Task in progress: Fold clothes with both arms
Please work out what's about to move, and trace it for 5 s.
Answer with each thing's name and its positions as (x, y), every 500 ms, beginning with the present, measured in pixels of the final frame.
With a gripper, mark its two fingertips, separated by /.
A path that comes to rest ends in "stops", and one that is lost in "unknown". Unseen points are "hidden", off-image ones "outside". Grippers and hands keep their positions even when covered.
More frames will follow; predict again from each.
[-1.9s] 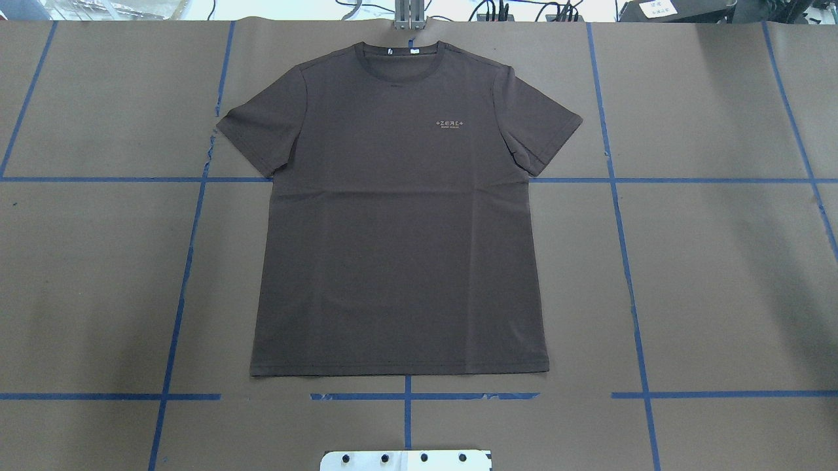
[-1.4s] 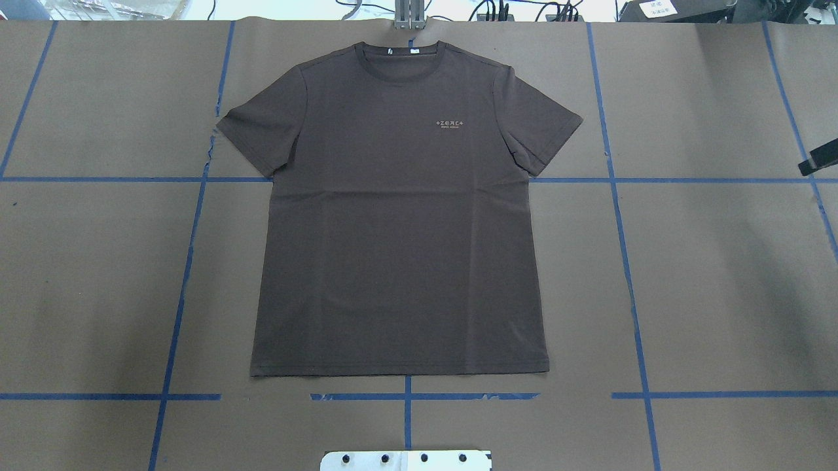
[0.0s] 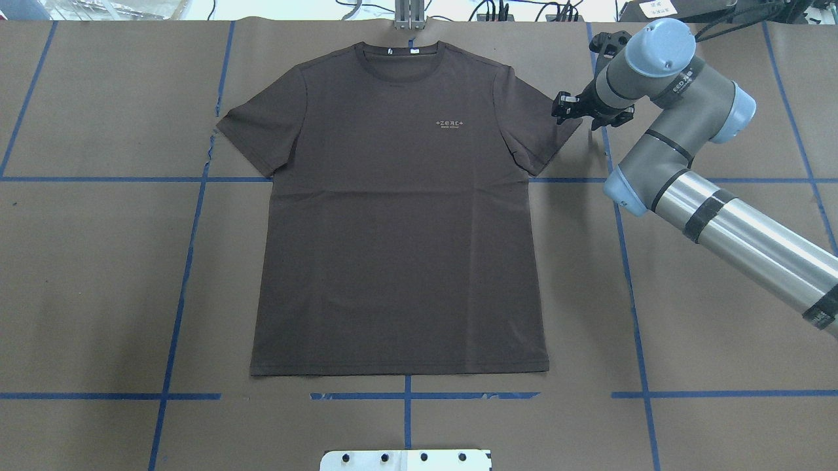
robot's right gripper: (560, 122)/(592, 127) (567, 125)/(590, 129) (568, 126)/(585, 129) (565, 122)/(569, 123) (568, 121)/(579, 123) (567, 117)/(599, 124) (567, 116)/(591, 121) (567, 118)/(591, 123) (574, 119)/(575, 119) (539, 102)/(540, 102) (496, 116)/(497, 117)

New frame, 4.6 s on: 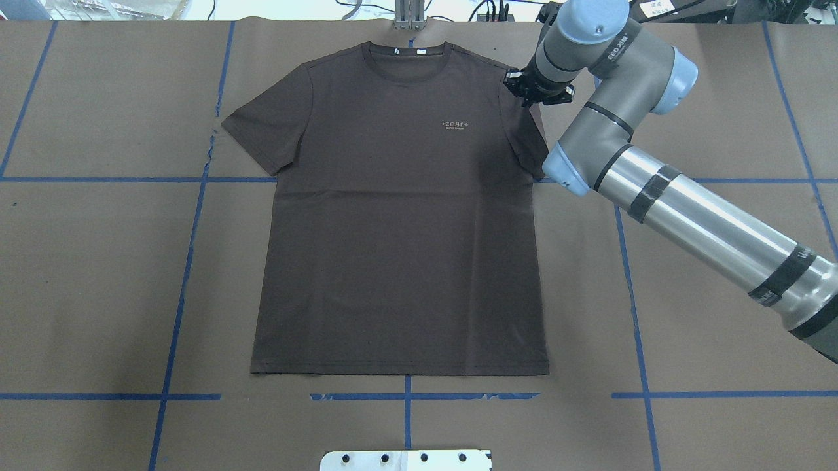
robot's left gripper: outside outside outside outside outside (122, 131)/(169, 125) (189, 128)/(230, 121) (204, 121)/(236, 116) (213, 122)/(241, 118) stops
robot's right gripper: (524, 105)/(525, 105) (494, 119)/(495, 119) (487, 110)/(488, 110) (485, 107)/(491, 109) (479, 101)/(518, 114) (528, 130)/(573, 147) (573, 161)/(619, 179) (579, 165)/(626, 182) stops

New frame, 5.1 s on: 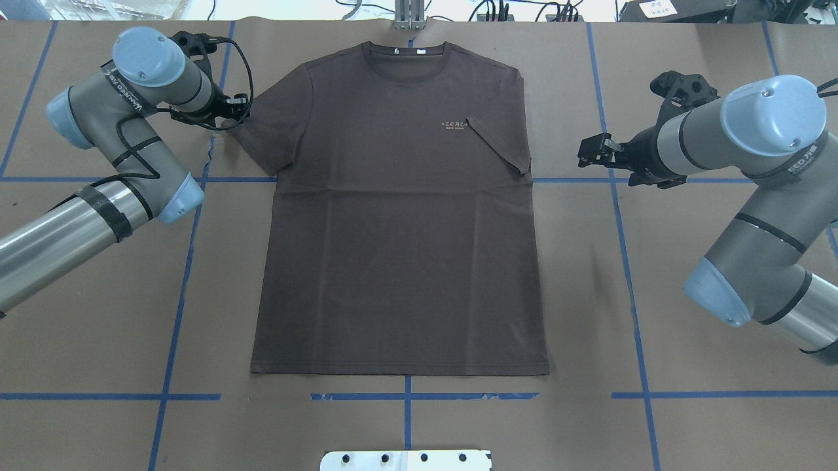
robot's left gripper: (215, 124)/(241, 121) (215, 125)/(240, 122) (217, 125)/(240, 123) (224, 125)/(235, 123) (242, 116)/(243, 116) (270, 111)/(271, 111) (304, 118)/(305, 118) (314, 111)/(315, 111) (314, 107)/(316, 106) (312, 110)/(336, 100) (301, 148)/(336, 134)
robot's right gripper: (582, 163)/(628, 180) (582, 163)/(627, 180) (581, 163)/(627, 180) (581, 163)/(627, 180) (581, 162)/(627, 179) (582, 160)/(628, 177) (586, 162)/(632, 179) (587, 163)/(632, 181) (585, 163)/(631, 180) (583, 162)/(628, 181) (558, 223)/(603, 247)

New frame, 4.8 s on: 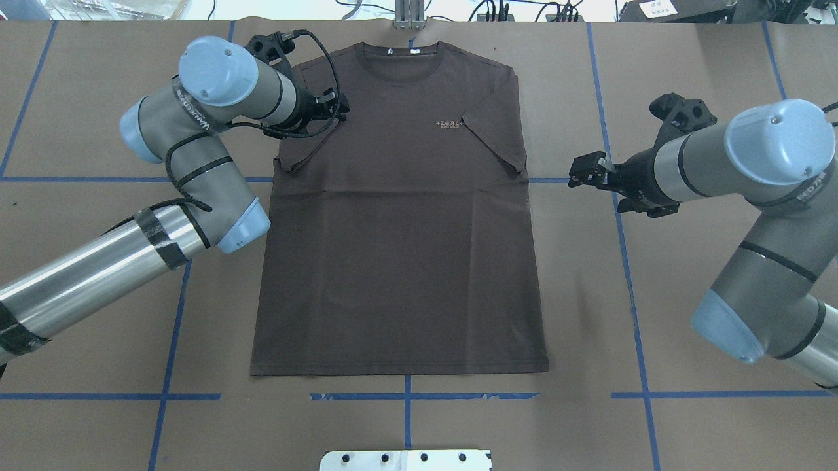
robot's left gripper: (307, 130)/(342, 116) (290, 174)/(325, 160) (294, 196)/(330, 182) (297, 202)/(332, 187) (295, 202)/(331, 187) (295, 202)/(331, 187) (294, 202)/(330, 187) (289, 213)/(325, 197) (252, 317)/(289, 299) (240, 367)/(274, 348) (242, 373)/(272, 356)
robot's right gripper: (572, 184)/(617, 206) (541, 288)/(585, 314) (533, 346)/(571, 373) (532, 353)/(567, 378) (526, 359)/(558, 381) (529, 362)/(554, 380) (540, 370)/(541, 371) (536, 365)/(537, 365) stops

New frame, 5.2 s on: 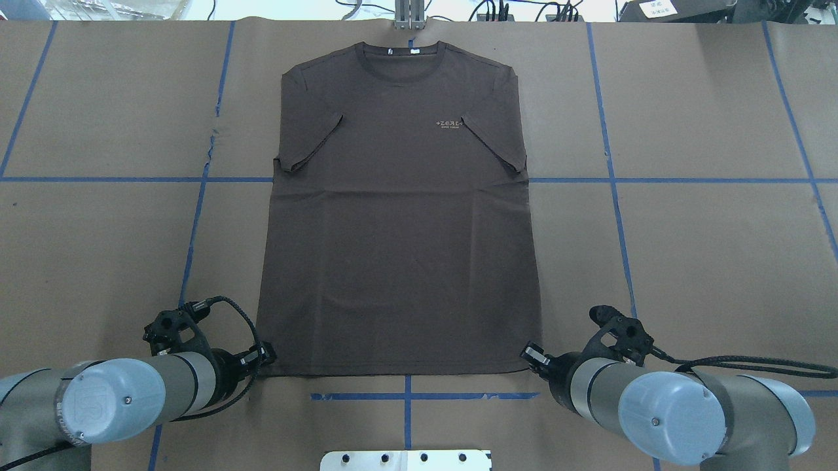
dark brown T-shirt: (399, 215) (400, 216) (400, 226) (402, 226) (404, 217) (407, 208) (406, 184) (404, 174) stops
robot's left gripper: (243, 373)/(271, 357) (251, 370)/(265, 362) (262, 369)/(263, 368) (271, 415)/(272, 414) (281, 412)/(282, 412) (292, 267)/(293, 266) (275, 159)/(276, 158) (261, 125)/(262, 125) (270, 124)/(271, 124) (269, 122)/(281, 116) (264, 129)/(278, 123)
robot's right gripper: (535, 365)/(535, 366) (535, 364)/(535, 365) (536, 365)/(537, 366) (562, 408)/(562, 408) (557, 397)/(558, 397) (534, 258)/(535, 258) (528, 146)/(528, 147) (528, 110)/(529, 111) (517, 103)/(517, 104) (510, 101)/(514, 105) (506, 126)/(534, 147)

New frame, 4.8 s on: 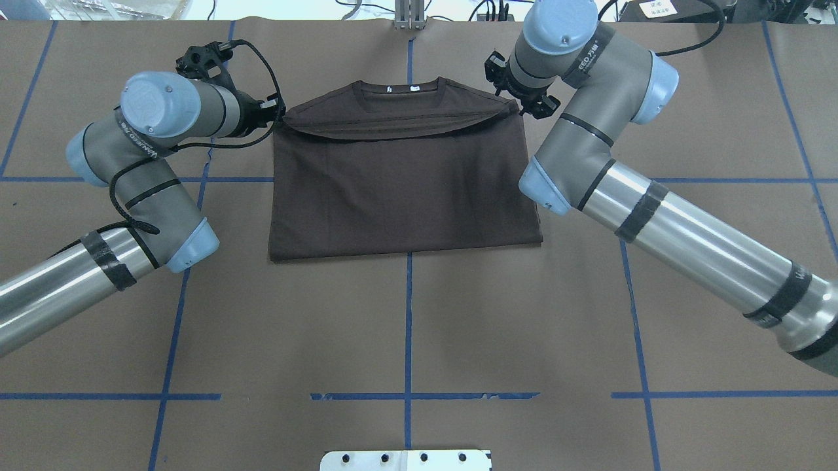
robot's right gripper: (501, 98)/(522, 114) (520, 171)/(551, 194) (524, 217)/(552, 243) (527, 223)/(553, 246) (529, 230)/(545, 244) (531, 237)/(531, 237) (529, 232)/(532, 235) (520, 217)/(542, 236) (524, 220)/(545, 238) (530, 227)/(539, 235) (531, 231)/(531, 232)

